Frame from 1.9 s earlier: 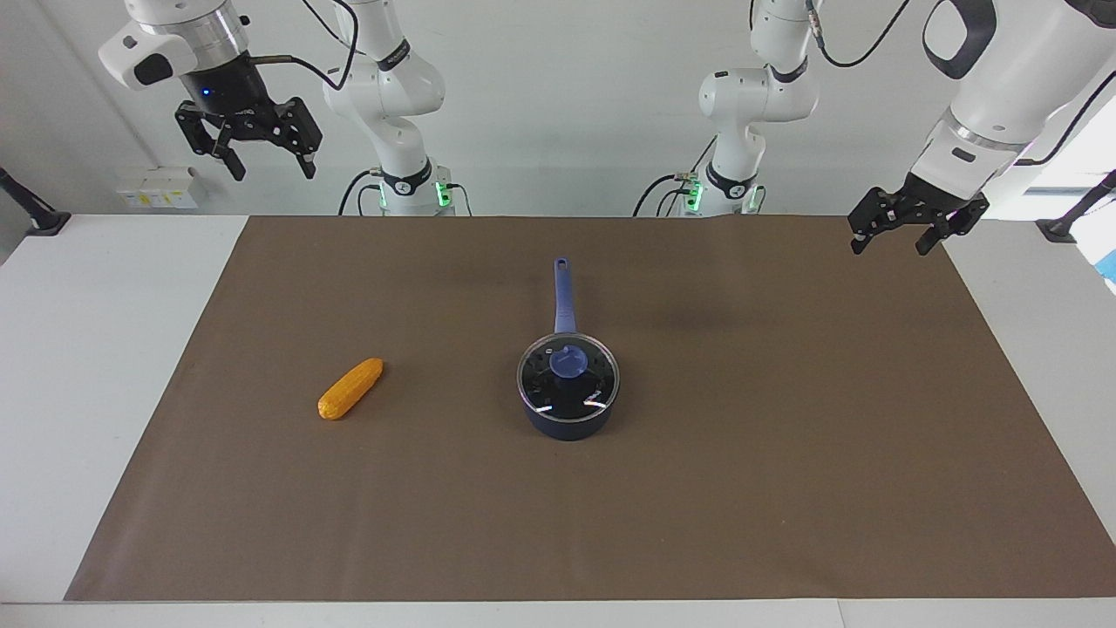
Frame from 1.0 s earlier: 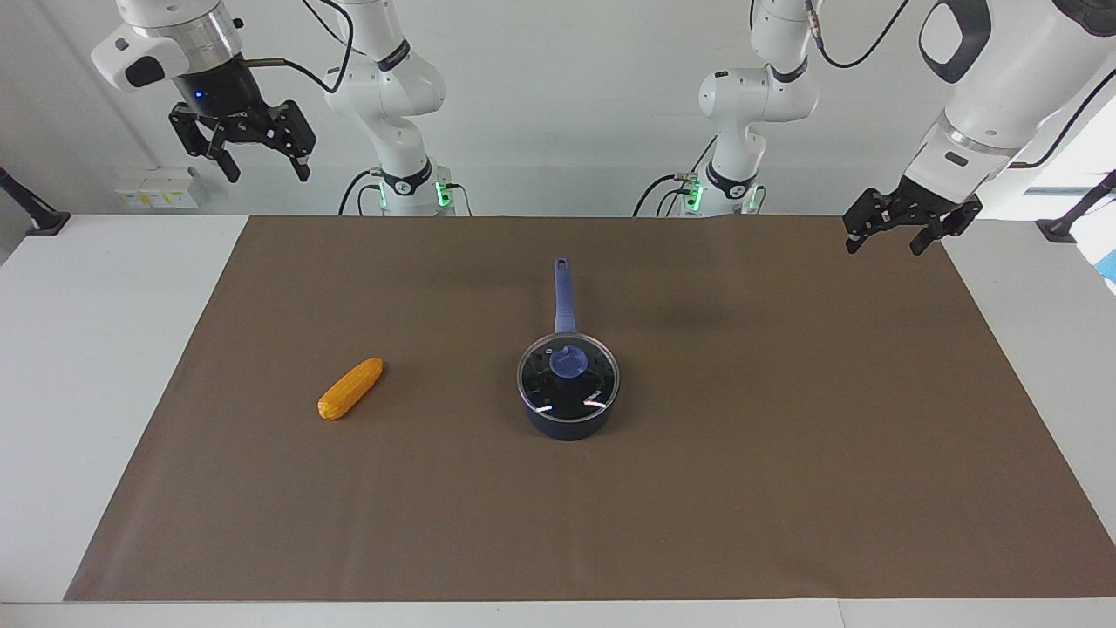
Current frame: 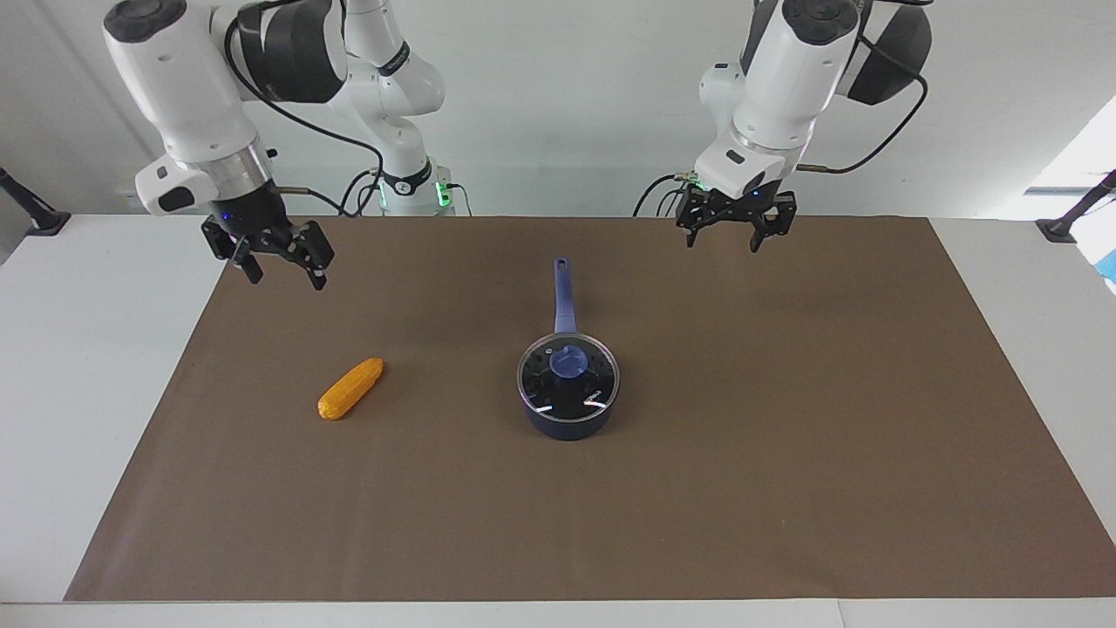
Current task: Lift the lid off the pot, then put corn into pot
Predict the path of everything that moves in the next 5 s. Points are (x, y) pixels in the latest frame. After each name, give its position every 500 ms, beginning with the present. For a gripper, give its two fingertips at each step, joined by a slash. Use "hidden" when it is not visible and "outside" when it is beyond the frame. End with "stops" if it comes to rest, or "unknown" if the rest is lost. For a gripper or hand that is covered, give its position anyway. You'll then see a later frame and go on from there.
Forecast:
yellow corn cob: (351, 387) (351, 387) (351, 387) (351, 387) (351, 387) (351, 387) (348, 387) (334, 374) (426, 342) (517, 363) (553, 373)
glass lid with blue knob: (568, 375) (568, 375) (568, 375) (568, 375) (568, 375) (568, 375) (570, 374) (593, 368) (732, 381) (828, 375) (846, 366)
robot's left gripper: (630, 282)/(687, 285) (573, 341)/(627, 343) (544, 359)/(596, 359) (542, 364)/(593, 363) (549, 365)/(587, 362) (550, 366)/(585, 361) (567, 350)/(604, 344) (666, 376)/(700, 362) (749, 375)/(781, 364) (825, 363)/(858, 357) (832, 359)/(863, 357)
robot's right gripper: (286, 367)/(339, 378) (307, 383)/(355, 397) (326, 380)/(370, 394) (327, 374)/(370, 388) (327, 379)/(368, 393) (341, 386)/(358, 392) (328, 375)/(347, 380) (352, 348)/(373, 350) (437, 334)/(459, 336) (517, 358)/(539, 362) (552, 381)/(573, 385)

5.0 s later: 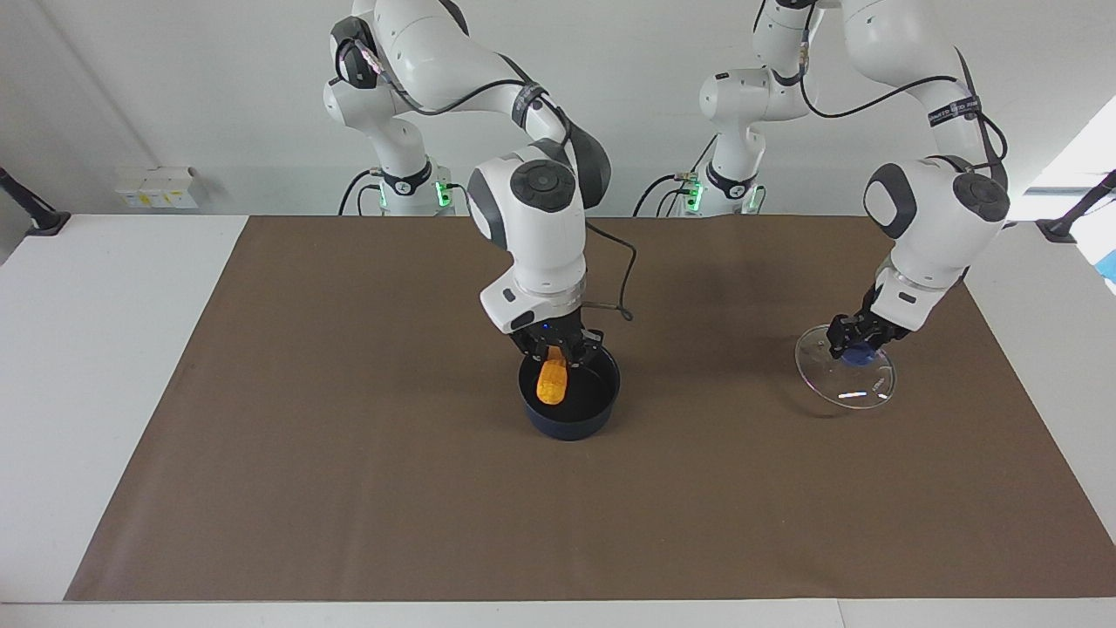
yellow corn cob: (553, 373) (568, 392) stops
robot's left gripper: (832, 359)/(863, 357) (818, 356)/(861, 355) (831, 331)/(880, 332) (847, 307)/(902, 308) (836, 277)/(896, 277) (853, 232)/(917, 236) (856, 232)/(920, 237) (866, 233)/(929, 236) stops
robot's right gripper: (552, 381)/(573, 385) (561, 389)/(581, 392) (559, 387)/(579, 391) (557, 390)/(575, 394) (553, 387)/(578, 393) (528, 377)/(580, 386) (440, 346)/(499, 352) (329, 277)/(393, 282) (263, 221)/(330, 224) (249, 178)/(315, 181) (256, 181)/(320, 184)

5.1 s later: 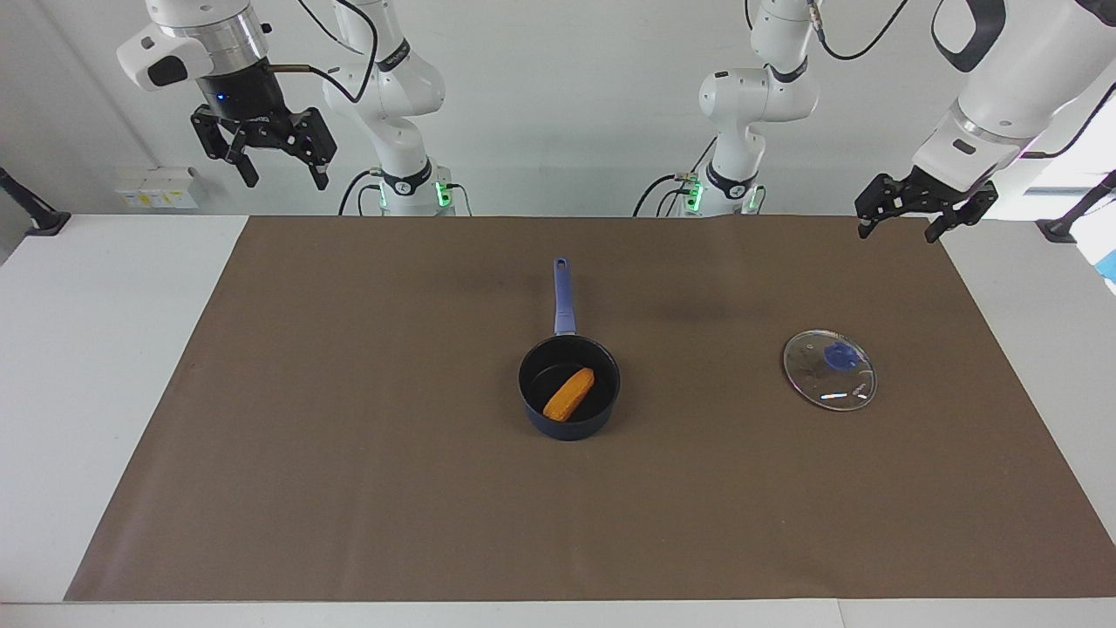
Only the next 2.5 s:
robot's right gripper: (256, 181)/(321, 184) (245, 175)/(310, 179) (230, 178)/(295, 181) stops

